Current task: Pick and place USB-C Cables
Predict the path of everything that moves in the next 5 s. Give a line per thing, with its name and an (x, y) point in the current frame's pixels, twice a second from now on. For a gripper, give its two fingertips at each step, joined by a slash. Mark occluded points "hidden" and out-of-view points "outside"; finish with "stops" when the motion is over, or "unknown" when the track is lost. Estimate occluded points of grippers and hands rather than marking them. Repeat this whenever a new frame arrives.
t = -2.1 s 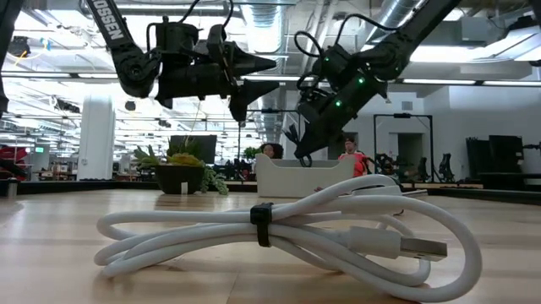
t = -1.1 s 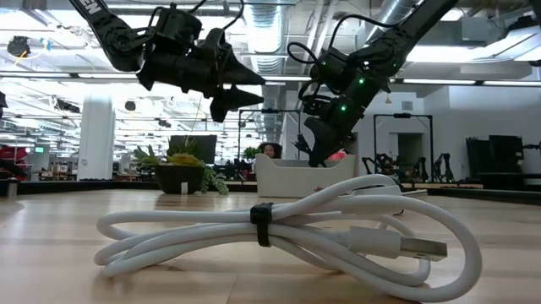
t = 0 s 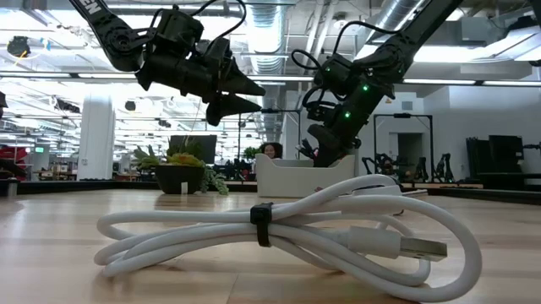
white plastic bin: (305, 177) (305, 177) (305, 177) (307, 177) (310, 177) (313, 177) stops
robot's left gripper: (261, 108)/(264, 94) (257, 116)/(262, 103) (257, 116)/(262, 103) (257, 115)/(263, 103) (257, 115)/(263, 103) (257, 116)/(262, 104) (257, 116)/(262, 104) (257, 116)/(262, 104) (259, 112)/(263, 99) (278, 68)/(272, 50) (296, 43)/(293, 30)
robot's right gripper: (315, 171)/(315, 171) (315, 171)/(315, 171) (316, 173)/(317, 173) (317, 175)/(319, 175) (318, 178)/(319, 178) (317, 179)/(320, 179) (313, 177)/(318, 177) (303, 165)/(309, 165) (300, 123)/(306, 126) (340, 57)/(343, 65) (362, 33)/(362, 43)

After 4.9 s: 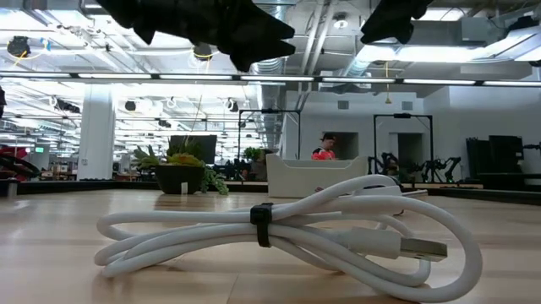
white coiled cable: (289, 236) (289, 236) (289, 236) (289, 236) (289, 236) (289, 236) (289, 236) (289, 236) (289, 236) (291, 237) (302, 239)
robot's left gripper: (294, 48)/(293, 33) (243, 80)/(221, 49) (182, 114)/(155, 80) (193, 120)/(170, 89) (216, 100)/(198, 73) (231, 42)/outside (230, 32)/outside (242, 38)/outside (299, 96)/(290, 43) (263, 135)/(224, 70) (293, 179)/(246, 64)
robot's right gripper: (363, 32)/(363, 43) (360, 41)/(359, 52) (357, 65)/(356, 74) (352, 60)/(350, 70) (339, 50)/(337, 62) (322, 58)/(320, 72) (327, 21)/(323, 39) (332, 9)/(325, 31) (338, 9)/(331, 35) (341, 10)/(335, 36) (337, 5)/(331, 32)

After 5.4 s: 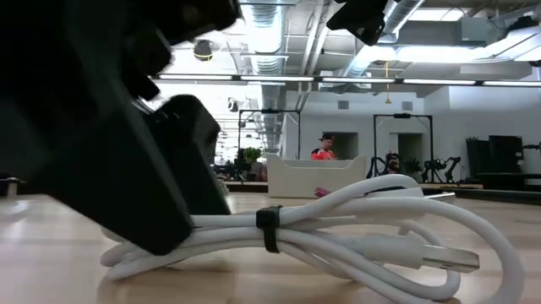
white coiled cable: (310, 241) (309, 238) (301, 205) (291, 169) (288, 49) (275, 8) hidden hidden hidden hidden (276, 1)
robot's left gripper: (226, 243)/(169, 250) (213, 252)/(185, 278) (205, 257)/(203, 260) (235, 209)/(236, 209) (250, 92)/(250, 92) (240, 33)/(241, 32) outside outside outside outside outside
robot's right gripper: outside/(334, 28) outside/(339, 17) outside/(337, 18) (345, 7)/(343, 33) (384, 6)/(382, 29) (410, 17)/(406, 31) outside/(387, 3) outside/(392, 12) outside outside/(377, 5) (353, 23)/(350, 42)

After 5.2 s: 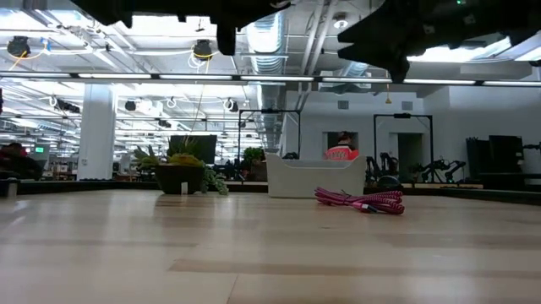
white coiled cable: (276, 1) (264, 1) (260, 4) (261, 8) (261, 5) (261, 6) (262, 7) (288, 36) (311, 79) (318, 132) (325, 162)
robot's left gripper: outside outside (266, 11)/(266, 9) (266, 17)/(266, 15) (266, 13)/(266, 11) (266, 17)/(266, 15) (268, 36)/(268, 28) (264, 76)/(268, 55) (262, 87)/(267, 67) (260, 91)/(266, 72) (259, 95)/(265, 76)
robot's right gripper: (341, 39)/(340, 56) (335, 12)/(332, 41) (295, 8)/(299, 32) outside/(284, 8) outside/(259, 7) outside (258, 2)/(258, 2) (274, 23)/(274, 23) (310, 99)/(311, 99) (322, 159)/(322, 159) (331, 182)/(331, 182)

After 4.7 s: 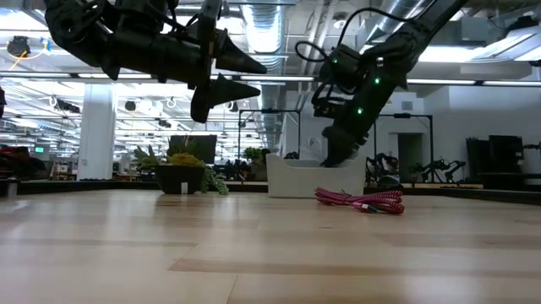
white coiled cable: (321, 153) (326, 166) (326, 171) hidden hidden hidden hidden hidden hidden hidden hidden
pink braided cable: (359, 201) (359, 201) (359, 201) (359, 201) (359, 201) (359, 201) (359, 201) (357, 200) (355, 200) (351, 199) (344, 199)
robot's left gripper: (260, 91)/(266, 73) (259, 95)/(265, 77) (258, 97)/(265, 79) (255, 107)/(262, 91) (256, 106)/(260, 89) (266, 70)/(267, 48) (333, 80)/(339, 65) (366, 143)/(366, 141) (354, 198)/(350, 205) (346, 211)/(346, 215) (341, 216)/(342, 216)
robot's right gripper: (326, 169)/(326, 169) (331, 187)/(332, 186) (324, 186)/(329, 183) (310, 153)/(318, 151) (326, 66)/(332, 78) (406, 1)/(407, 27) (524, 21)/(507, 45) outside outside outside outside

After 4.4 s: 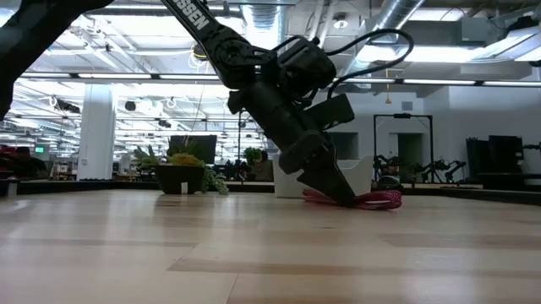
pink braided cable: (353, 199) (346, 199) (346, 154) (352, 72) (275, 3) (196, 1) (191, 2) (196, 6) (201, 9) (208, 14) (220, 20)
robot's left gripper: (349, 208)/(348, 213) (339, 217)/(339, 217) (358, 188)/(358, 188) (374, 86)/(374, 86) outside outside outside outside outside (219, 11)/(219, 11) (228, 14)/(228, 14)
robot's right gripper: outside outside outside outside outside outside outside outside (288, 6)/(283, 28) outside/(253, 22) outside/(240, 13)

